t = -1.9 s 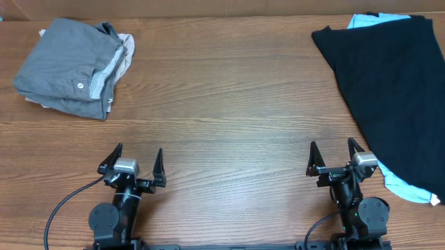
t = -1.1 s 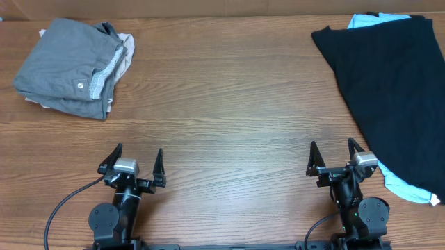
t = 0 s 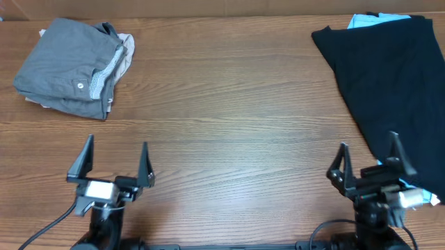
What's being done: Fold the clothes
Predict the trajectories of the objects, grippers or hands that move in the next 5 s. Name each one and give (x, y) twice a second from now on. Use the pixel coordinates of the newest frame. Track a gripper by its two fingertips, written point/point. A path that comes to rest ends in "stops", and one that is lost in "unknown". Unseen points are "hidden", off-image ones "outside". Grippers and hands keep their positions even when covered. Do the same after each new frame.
black T-shirt: (399, 96) (399, 96) (399, 96) (399, 96) (399, 96) (399, 96) (399, 96) (393, 92) (379, 82) (364, 72) (290, 93)
robot's left gripper: (92, 135)/(141, 140) (85, 91)/(138, 103) (100, 74)/(141, 78) (119, 86)/(152, 88) (123, 79)/(155, 81) (123, 79)/(155, 81) (127, 79)/(159, 81) (130, 72)/(159, 75) (112, 31)/(149, 35) (53, 15)/(97, 13) (29, 30)/(74, 23)
robot's right gripper: (342, 142)/(389, 133) (359, 124)/(416, 115) (323, 59)/(367, 53) (338, 59)/(372, 65) outside outside outside outside outside (310, 56)/(310, 56) (206, 132)/(207, 131)

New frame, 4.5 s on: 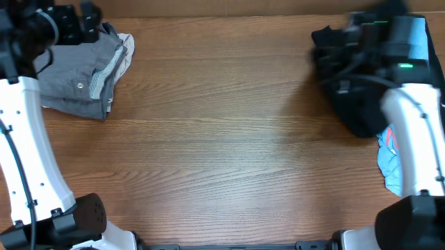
black T-shirt: (364, 72) (290, 93) (254, 106) stops
robot's left gripper: (53, 15)/(97, 13) (29, 30)/(74, 23) (29, 30)/(73, 24) (101, 40)/(139, 43) (196, 81)/(222, 97) (217, 116)/(233, 133) (213, 128)/(227, 143) (212, 132)/(221, 141) (213, 129)/(227, 140) (224, 133)/(224, 133) (206, 92)/(206, 93)
robot's right gripper: (310, 56)/(310, 56) (206, 132)/(207, 131) (197, 145)/(212, 137) (269, 101)/(291, 102) (290, 107)/(312, 112) (296, 105)/(318, 110) (298, 102)/(320, 108) stops

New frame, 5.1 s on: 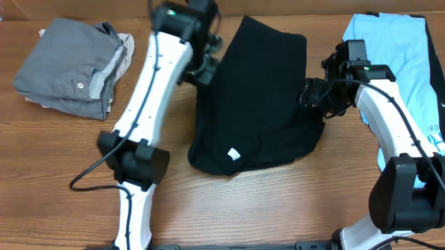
black T-shirt: (256, 103) (248, 97) (248, 96) (255, 73) (278, 61) (257, 75) (234, 94) (228, 97) (228, 97) (228, 95) (226, 86)
robot's left gripper: (198, 81)/(198, 81) (183, 58)/(183, 58) (182, 55)/(182, 55) (145, 20)/(145, 20) outside (94, 10)/(94, 10) (116, 28)/(116, 28) (122, 30)/(123, 30) (122, 29)/(123, 29) (122, 29)/(123, 29) (119, 15)/(119, 15)
robot's right gripper: (298, 101)/(320, 107) (296, 102)/(314, 105) (295, 112)/(295, 112) (349, 64)/(349, 64) (418, 35)/(418, 35) (392, 49)/(392, 49) (323, 68)/(323, 68) (305, 79)/(321, 86) (307, 115)/(323, 122) (305, 125)/(314, 129) (324, 102)/(325, 102)

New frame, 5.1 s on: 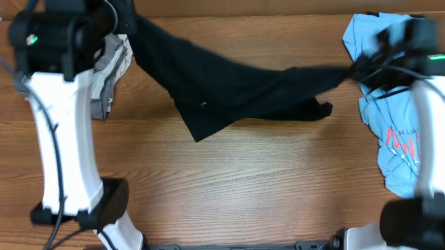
black T-shirt: (225, 85) (228, 100) (239, 109) (256, 67) (257, 12) (252, 37) (249, 63) (250, 75) (252, 97) (252, 105) (253, 96)
robot's left gripper: (113, 5)/(113, 5) outside outside outside outside (133, 30)/(133, 30) (131, 57)/(131, 57) (132, 84)/(132, 84) (117, 88)/(117, 88) (128, 122)/(128, 122) (132, 99)/(132, 99)
robot's right gripper: (347, 73)/(347, 73) outside outside outside outside (361, 31)/(361, 31) (362, 57)/(362, 57) (371, 91)/(371, 91) (394, 98)/(394, 98) (375, 124)/(375, 124) (379, 98)/(379, 98)

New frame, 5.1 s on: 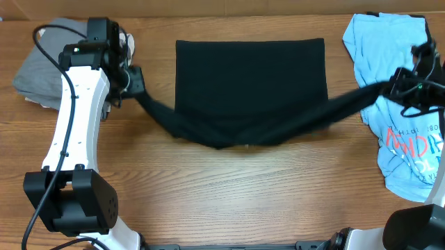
black T-shirt: (253, 94) (251, 83) stops
robot's left gripper: (131, 88)/(131, 88) (131, 74)/(131, 74) (114, 63)/(147, 52) (148, 90)/(176, 86) (189, 109)/(206, 109) (205, 105)/(223, 108) (208, 112)/(223, 118) (211, 114)/(217, 117) (207, 117)/(223, 123) (210, 120)/(218, 124) (205, 119)/(217, 125)
robot's right gripper: (380, 85)/(380, 85) (367, 77)/(367, 77) (352, 58)/(372, 65) (298, 98)/(316, 100) (274, 117)/(290, 117) (272, 112)/(288, 113) stops

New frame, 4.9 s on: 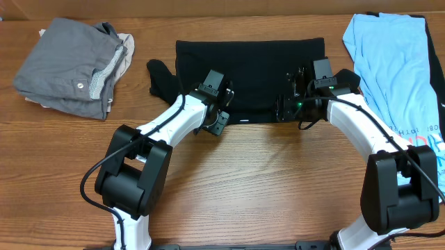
black T-shirt: (251, 82) (251, 82) (251, 82) (251, 82) (251, 82) (250, 82) (250, 82) (249, 82) (249, 83) (247, 87) (243, 94)
robot's left gripper: (205, 119)/(217, 125) (205, 120)/(217, 126) (208, 121)/(213, 123) (212, 111)/(213, 111) (212, 108)/(212, 108) (211, 104)/(211, 104) (210, 100)/(210, 100) (213, 96)/(213, 96) (211, 98)/(211, 98) (214, 119)/(214, 119) (211, 142)/(212, 142)
robot's right gripper: (273, 112)/(290, 113) (273, 112)/(290, 113) (273, 112)/(290, 113) (273, 112)/(290, 114) (273, 114)/(290, 115) (270, 113)/(287, 115) (265, 110)/(284, 112) (265, 106)/(279, 108) (273, 112)/(273, 112) (280, 111)/(280, 111) (292, 123)/(292, 123)

